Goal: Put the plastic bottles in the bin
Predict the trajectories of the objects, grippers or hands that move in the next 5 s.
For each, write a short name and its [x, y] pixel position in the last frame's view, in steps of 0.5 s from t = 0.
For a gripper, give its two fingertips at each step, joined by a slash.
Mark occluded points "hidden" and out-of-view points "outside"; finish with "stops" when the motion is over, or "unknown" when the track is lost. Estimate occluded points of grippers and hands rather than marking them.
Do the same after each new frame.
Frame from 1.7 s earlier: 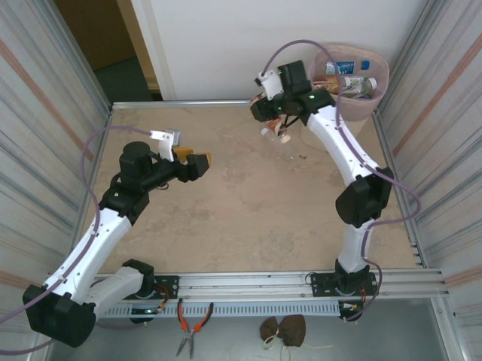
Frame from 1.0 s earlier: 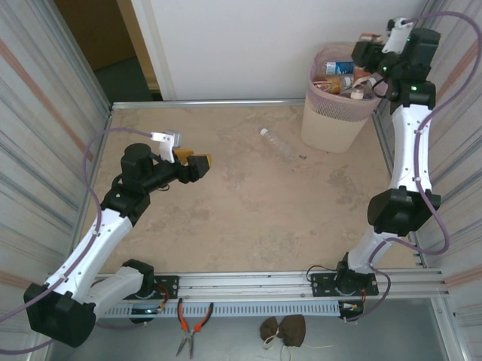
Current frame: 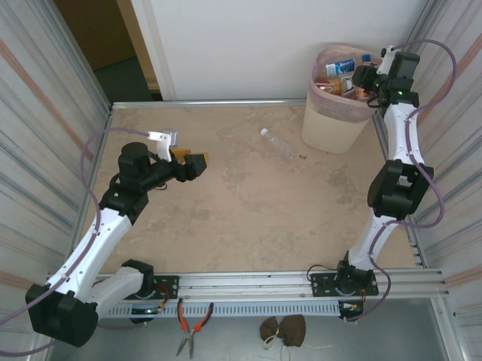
robot's right gripper: [359, 72]/[373, 76] [366, 61]/[382, 64] [361, 73]/[369, 74] [371, 85]/[379, 85] [376, 83]/[386, 84] [378, 68]/[386, 69] [372, 79]/[376, 80] [343, 84]/[349, 84] [278, 115]/[286, 111] [261, 132]/[273, 121] [264, 142]/[276, 131]

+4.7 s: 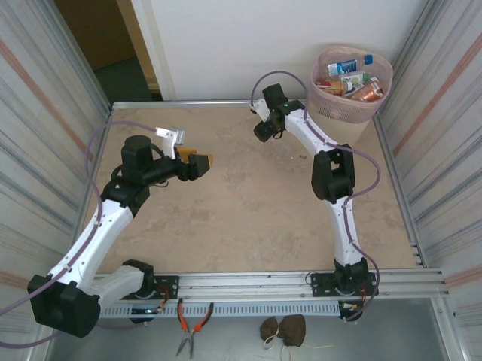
clear bottle with white cap: [279, 144] [276, 137] [272, 129] [272, 114] [302, 77] [337, 63] [342, 71] [345, 82] [347, 85] stops
robot's right gripper: [262, 134]/[274, 122] [266, 147]/[277, 137] [264, 146]/[274, 138] [255, 115]/[267, 108] [297, 58]/[310, 59] [348, 43]/[356, 57] [352, 58]/[356, 75] [354, 56]/[362, 80] [354, 38]/[367, 57] [345, 54]/[354, 68] [345, 53]/[355, 67]

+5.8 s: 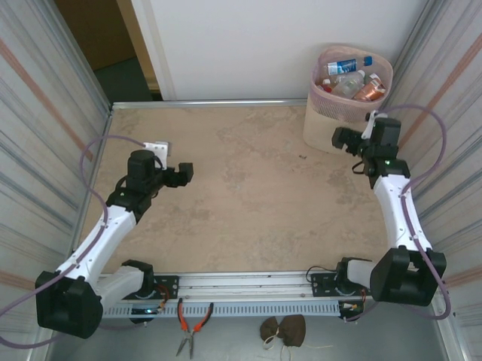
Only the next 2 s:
robot's left gripper: [162, 162]/[189, 165] [154, 171]/[180, 176] [152, 167]/[177, 171] stops
robot's right gripper: [340, 133]/[367, 140] [330, 172]/[355, 177] [327, 167]/[351, 170] [321, 167]/[345, 169] [320, 166]/[345, 168]

